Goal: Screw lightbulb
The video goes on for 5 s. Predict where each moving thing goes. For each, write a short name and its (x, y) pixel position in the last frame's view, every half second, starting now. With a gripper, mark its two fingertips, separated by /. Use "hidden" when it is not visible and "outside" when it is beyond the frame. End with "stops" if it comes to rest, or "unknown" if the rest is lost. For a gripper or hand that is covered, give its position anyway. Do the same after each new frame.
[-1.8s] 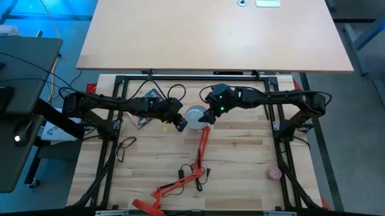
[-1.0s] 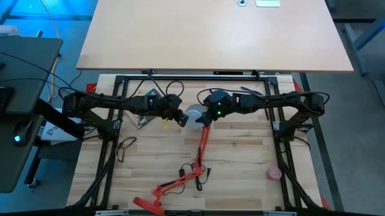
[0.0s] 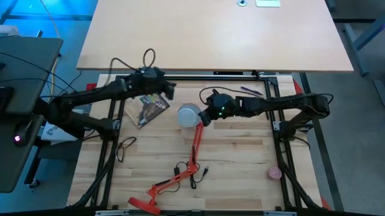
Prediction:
white light bulb: (188, 117) (188, 117) (188, 117) (188, 117) (186, 105) (186, 97) (186, 97) (192, 97) (198, 96) stops
red desk lamp: (176, 162) (176, 162) (176, 162) (176, 162) (179, 150) (183, 141) (183, 141) (185, 139) (187, 137) stops
robot's left gripper: (178, 84)/(178, 84) (166, 119)/(166, 119) (166, 129)/(166, 129) (166, 128)/(166, 128) (168, 129)/(168, 129) (168, 131)/(168, 131) (169, 121)/(169, 121) (179, 108)/(179, 108) (190, 82)/(190, 82) (184, 100)/(184, 100) (187, 102)/(187, 102)
robot's right gripper: (198, 115)/(198, 115) (199, 124)/(199, 124) (202, 108)/(202, 108) (194, 106)/(194, 106) (191, 101)/(191, 101) (190, 88)/(190, 88) (190, 102)/(190, 102) (202, 90)/(202, 90) (215, 80)/(215, 80) (224, 89)/(224, 89) (211, 88)/(211, 88)

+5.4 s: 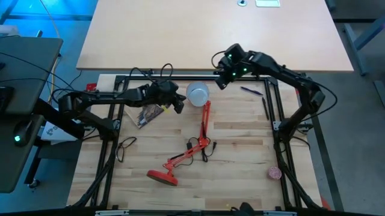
white light bulb: (199, 96) (199, 96) (199, 96) (199, 96) (199, 95) (193, 99) (188, 109) (192, 120) (195, 127) stops
robot's left gripper: (186, 97)/(186, 98) (188, 97)/(191, 99) (189, 99)/(194, 99) (193, 102)/(198, 101) (193, 99)/(196, 99) (190, 92)/(193, 92) (173, 114)/(173, 115) (168, 124)/(169, 125) (163, 110)/(163, 110) (159, 114)/(159, 114) (160, 120)/(160, 120)
robot's right gripper: (216, 82)/(216, 82) (210, 90)/(214, 85) (204, 94)/(208, 90) (199, 99)/(203, 94) (197, 102)/(199, 99) (195, 94)/(197, 91) (182, 113)/(183, 109) (180, 124)/(181, 120) (192, 100)/(192, 99) (237, 95)/(237, 95) (239, 104)/(239, 104)

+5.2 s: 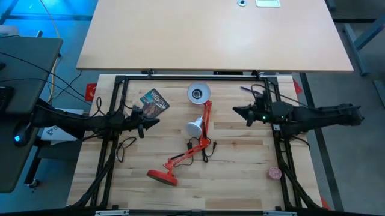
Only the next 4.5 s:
robot's left gripper: (160, 121)/(160, 121) (160, 121)/(160, 121) (160, 121)/(160, 121) (159, 121)/(159, 121) (152, 120)/(152, 120) (152, 123)/(152, 123) stops
robot's right gripper: (233, 108)/(233, 108) (234, 115)/(234, 115) (236, 121)/(236, 121) (237, 120)/(237, 120) (245, 110)/(245, 110) (243, 113)/(243, 113) stops

